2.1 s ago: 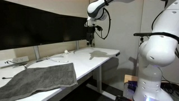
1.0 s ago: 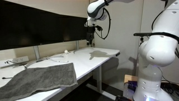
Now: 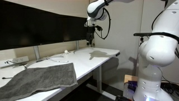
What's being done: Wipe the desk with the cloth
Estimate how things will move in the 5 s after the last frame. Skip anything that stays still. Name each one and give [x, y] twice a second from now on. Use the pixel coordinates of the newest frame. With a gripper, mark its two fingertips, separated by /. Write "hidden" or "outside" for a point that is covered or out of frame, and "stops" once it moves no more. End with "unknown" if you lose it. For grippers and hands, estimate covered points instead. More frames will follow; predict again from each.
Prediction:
gripper: [91, 44]/[88, 45] [86, 45]/[84, 46] [81, 47]/[78, 49] [69, 50]/[63, 54] [55, 55]/[43, 62] [45, 55]/[30, 62] [41, 56]/[24, 61] [32, 66]/[13, 73] [36, 69]/[21, 76] [43, 71]/[29, 78] [46, 75]/[33, 83]

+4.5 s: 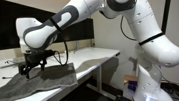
grey cloth: [39, 79] [40, 81] [40, 83] [37, 85] [35, 87] [36, 87] [43, 82] [59, 75] [66, 70] [72, 66] [79, 63]
gripper: [42, 70]/[29, 77] [46, 75]/[33, 83] [43, 81]/[34, 86] [35, 84]/[33, 85] [30, 87]/[29, 88] [31, 87]/[30, 88] [41, 79]/[40, 80] [56, 73]/[56, 74] [63, 70]/[62, 70] [70, 66]/[70, 67] [78, 62]/[78, 63]

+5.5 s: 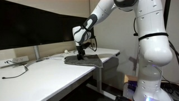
grey cloth: [84, 61] [90, 58] [93, 56] [97, 54] [100, 52] [104, 51] [104, 51] [102, 51] [94, 53] [87, 55] [83, 57]
gripper: [83, 60]/[82, 60] [88, 57]/[88, 57] [92, 54]/[91, 54] [94, 52]/[93, 53] [98, 51]/[98, 51] [104, 50]/[104, 50] [104, 49]/[103, 50] [103, 50]/[103, 50] [93, 53]/[92, 53] [85, 56]/[85, 56] [82, 59]/[82, 59]

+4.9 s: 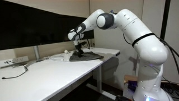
grey cloth: [84, 56] [80, 59] [77, 63] [73, 68] [66, 76] [42, 89] [31, 92] [25, 90] [28, 82] [42, 75] [57, 68]
white cable: [58, 59] [56, 60] [53, 61] [51, 61] [47, 62] hidden [51, 59] stops
gripper: [83, 58]/[83, 58] [78, 61]/[78, 61] [74, 65]/[74, 65] [73, 70]/[73, 71] [65, 76]/[64, 77] [39, 93]/[38, 94] [19, 98]/[18, 100] [16, 93]/[14, 94] [29, 80]/[28, 81] [45, 69]/[44, 69] [61, 62]/[60, 63]

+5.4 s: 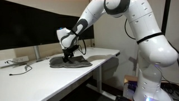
grey cloth: [69, 62] [76, 59] [81, 56] [85, 54] [89, 52] [90, 52] [89, 52] [86, 54] [81, 56] [79, 57] [86, 54]
white cable: [52, 59] [55, 59] [57, 58] [58, 58] [59, 58] [59, 58] [59, 58] [58, 58] [57, 59] stops
gripper: [70, 61]/[69, 62] [77, 58]/[76, 59] [82, 53]/[81, 54] [87, 51]/[87, 51] [91, 51]/[91, 51] [92, 51]/[92, 51] [92, 51]/[92, 51] [85, 55]/[84, 55] [77, 58]/[77, 58] [80, 57]/[80, 57] [89, 54]/[89, 54]

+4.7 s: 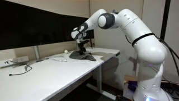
grey cloth: [82, 56] [90, 53] [96, 50] [100, 50] [104, 50] [105, 50] [94, 51] [87, 52] [80, 54] [75, 56] [72, 58]
gripper: [84, 55]/[84, 56] [92, 52]/[92, 53] [98, 48]/[98, 49] [105, 48]/[104, 48] [112, 49]/[112, 50] [106, 50]/[106, 50] [96, 51]/[96, 51] [89, 53]/[88, 53] [82, 54]/[82, 55] [77, 57]/[77, 57] [75, 59]/[74, 59]

